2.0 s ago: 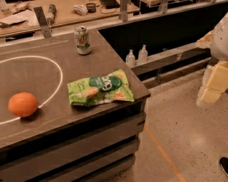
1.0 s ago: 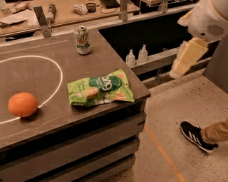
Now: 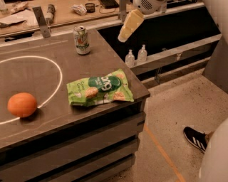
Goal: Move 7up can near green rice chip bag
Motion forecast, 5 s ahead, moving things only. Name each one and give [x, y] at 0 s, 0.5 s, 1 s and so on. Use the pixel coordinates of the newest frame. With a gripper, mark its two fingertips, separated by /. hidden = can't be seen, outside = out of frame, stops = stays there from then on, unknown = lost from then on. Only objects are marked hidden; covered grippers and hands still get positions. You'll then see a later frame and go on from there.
robot gripper: [121, 40]/[130, 0] [119, 40]/[130, 1] [111, 35]/[124, 0] [102, 28]/[117, 0] [93, 25]/[108, 0] [83, 29]/[99, 3] [80, 32]/[95, 8] [80, 37]/[94, 14] [78, 39]/[90, 20] [76, 41]/[86, 25] [74, 37]/[81, 28]

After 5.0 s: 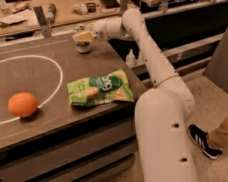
7up can: [82, 39] [79, 37] [79, 31] [87, 30] [94, 28] [99, 31] [98, 41] [97, 46] [97, 52] [98, 58] [99, 59]
robot gripper: [74, 37]/[81, 28] [72, 35]/[79, 26] [72, 29]/[79, 19] [79, 28]/[87, 17] [86, 26]/[94, 14] [91, 29]/[99, 16] [92, 40]/[99, 29] [90, 45]/[97, 34] [90, 51]/[98, 40] [91, 57]/[99, 46] [92, 66]/[103, 49]

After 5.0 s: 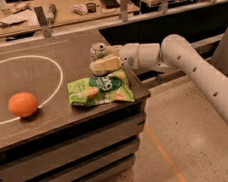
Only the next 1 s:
robot gripper: [92, 66]/[103, 49] [100, 68]/[115, 41] [116, 63]/[129, 36]

